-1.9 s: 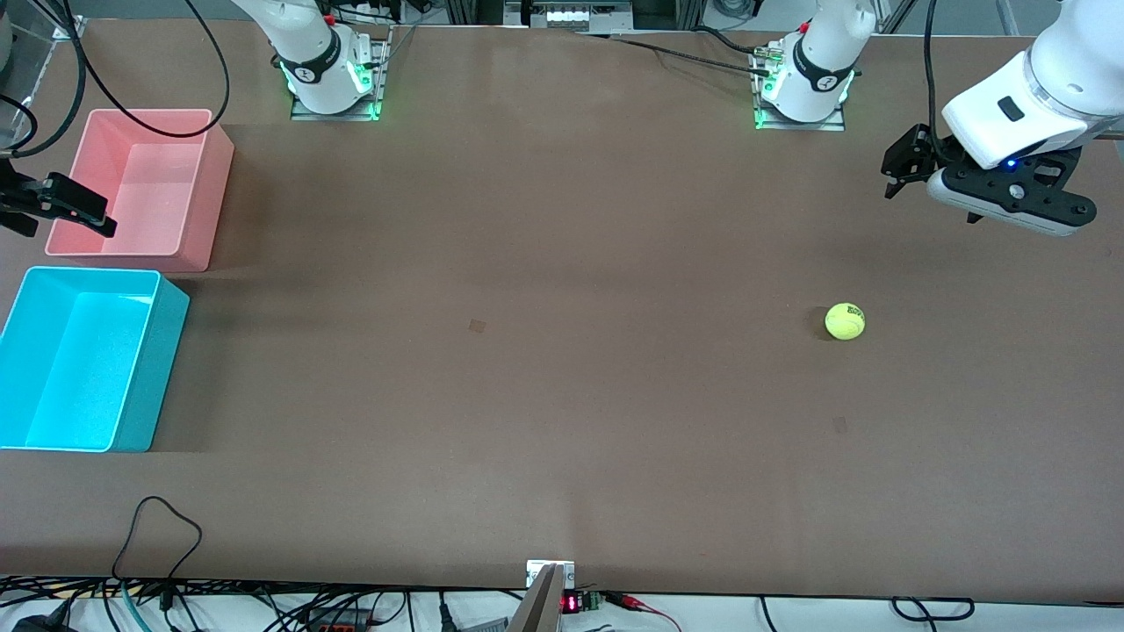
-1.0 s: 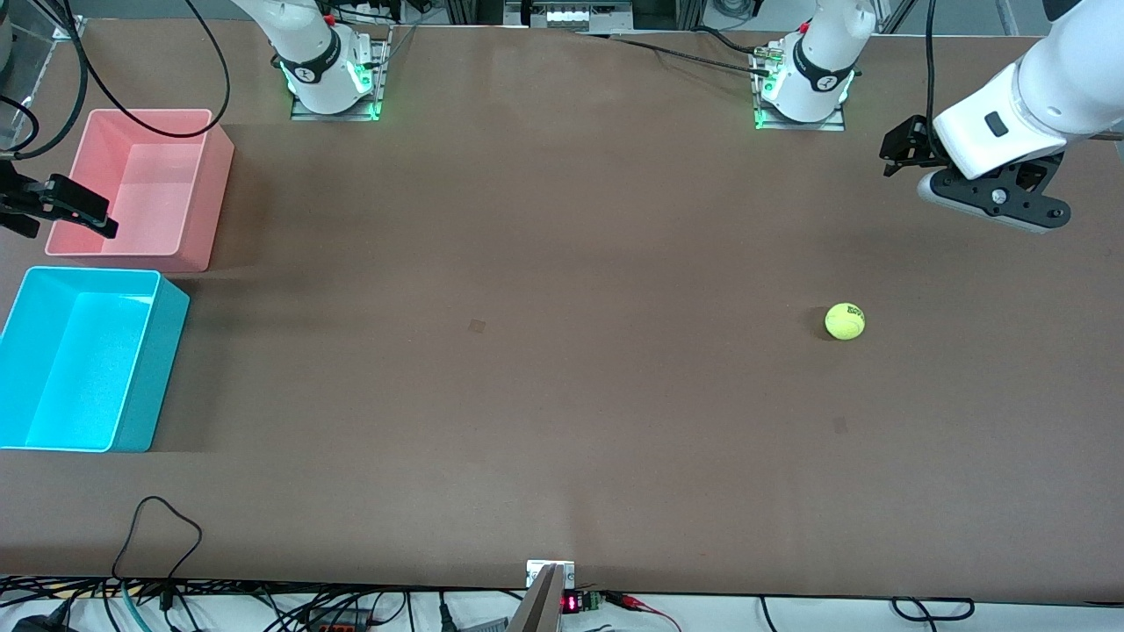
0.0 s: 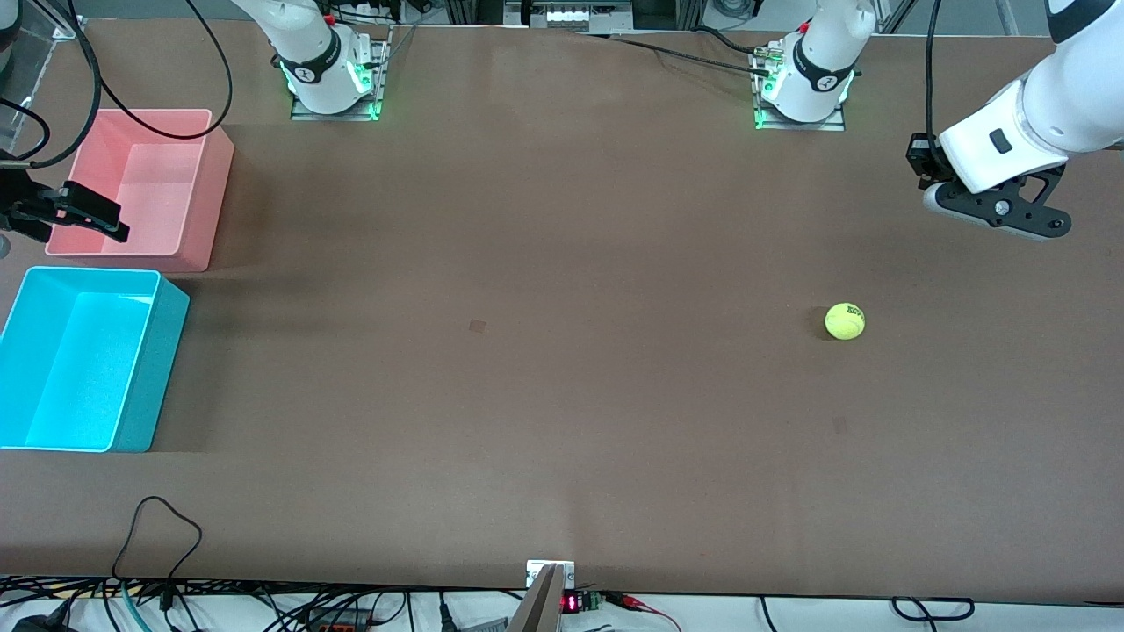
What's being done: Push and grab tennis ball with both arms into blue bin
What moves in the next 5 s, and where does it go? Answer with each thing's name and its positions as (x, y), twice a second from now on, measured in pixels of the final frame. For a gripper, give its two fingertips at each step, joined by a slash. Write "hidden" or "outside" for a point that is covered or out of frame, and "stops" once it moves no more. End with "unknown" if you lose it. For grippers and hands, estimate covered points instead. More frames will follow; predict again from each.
yellow tennis ball: (845, 321) (844, 321) (844, 320) (843, 320) (840, 319) (837, 318) (827, 319) (760, 326) (645, 341) (534, 357) (442, 369)
robot's left gripper: (923, 182)/(926, 183) (932, 197)/(932, 198) (949, 253)/(949, 254) (934, 288)/(934, 288) (926, 316)/(926, 317) (910, 311)/(910, 312) (887, 310)/(887, 311) (781, 312)/(781, 312) (752, 312)/(752, 313) (817, 311)/(817, 312) (907, 297)/(913, 309)
robot's right gripper: (52, 236)/(123, 236) (66, 242)/(135, 241) (99, 252)/(164, 249) (126, 250)/(190, 246) (166, 260)/(225, 254) (209, 276)/(263, 270) (222, 281)/(275, 274) (224, 282)/(276, 275) (232, 284)/(284, 276) (233, 292)/(286, 285) (236, 318)/(288, 311)

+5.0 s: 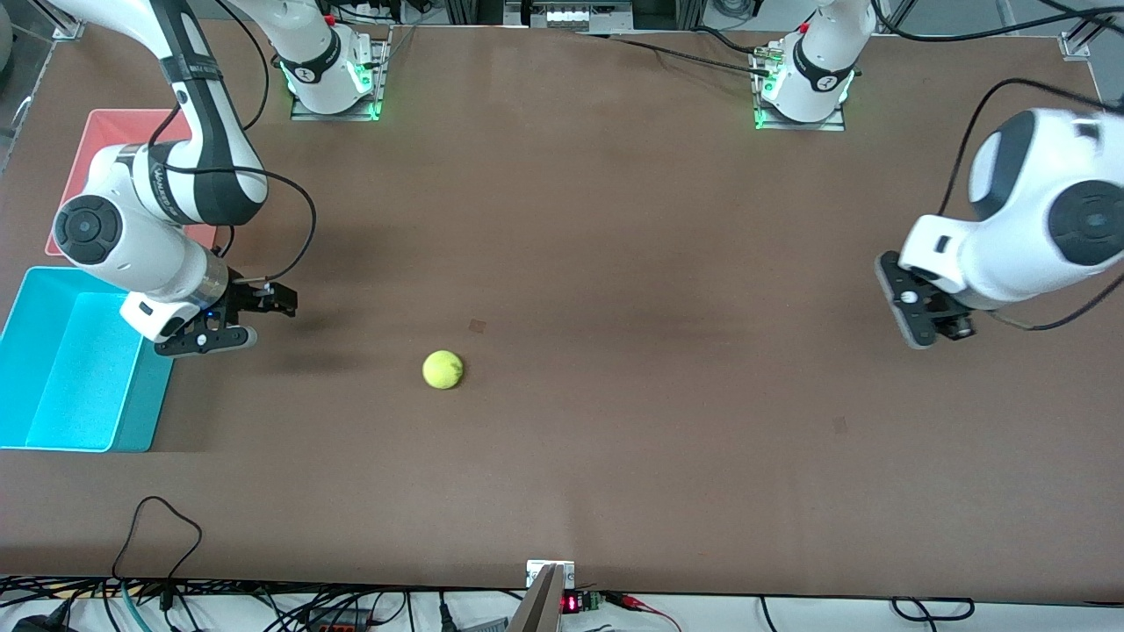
yellow tennis ball: (443, 369) (378, 372) (337, 375) (320, 374) (308, 373) (303, 371) (300, 370) (300, 370) (300, 370) (285, 372) (207, 364)
robot's left gripper: (907, 297)/(912, 309) (961, 249)/(996, 299) (974, 219)/(1036, 259) (921, 205)/(999, 225) (939, 219)/(1017, 224) (926, 193)/(1002, 198) (920, 176)/(995, 183) (907, 206)/(980, 214) (901, 209)/(974, 217) (902, 197)/(974, 205) (899, 193)/(971, 201)
robot's right gripper: (236, 318)/(288, 311) (242, 348)/(293, 341) (263, 368)/(311, 362) (272, 371)/(320, 365) (272, 376)/(319, 368) (264, 377)/(312, 369) (271, 374)/(318, 366) (272, 374)/(318, 366) (281, 372)/(319, 366) (283, 375)/(315, 370) (193, 367)/(230, 362)

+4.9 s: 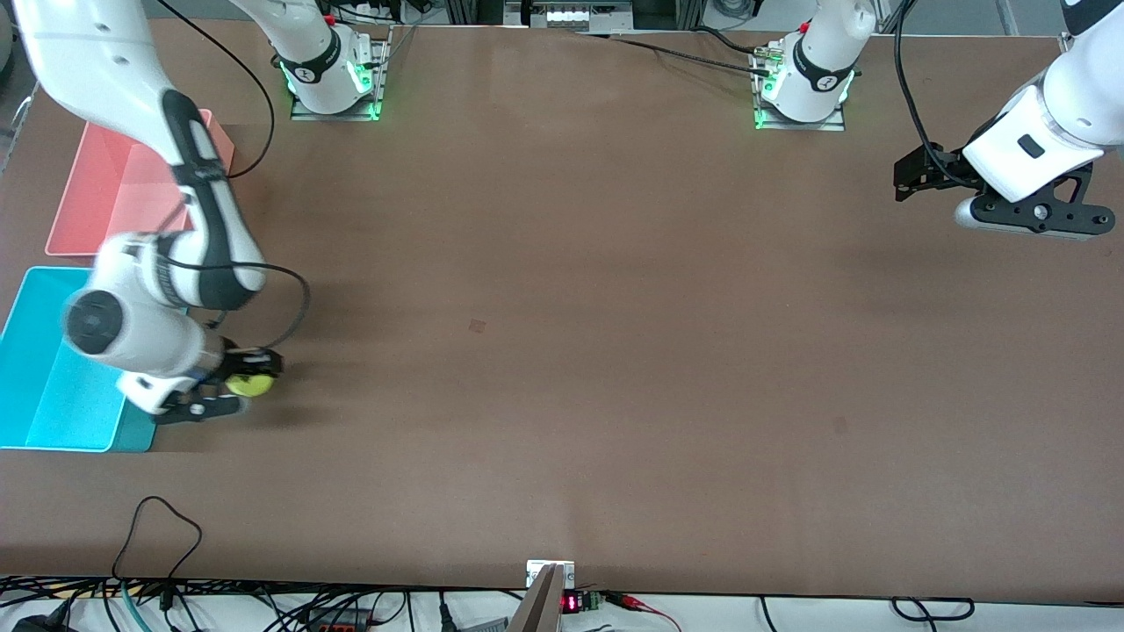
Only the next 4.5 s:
yellow tennis ball: (251, 376) (102, 336) (81, 317) (103, 316) (118, 314) stops
robot's right gripper: (235, 377)/(270, 372) (97, 339)/(136, 333) (75, 318)/(111, 312) (97, 318)/(129, 313) (109, 316)/(140, 312) (79, 335)/(127, 327) (22, 355)/(84, 341) (49, 305)/(123, 288) (82, 254)/(156, 244) (73, 248)/(146, 240)

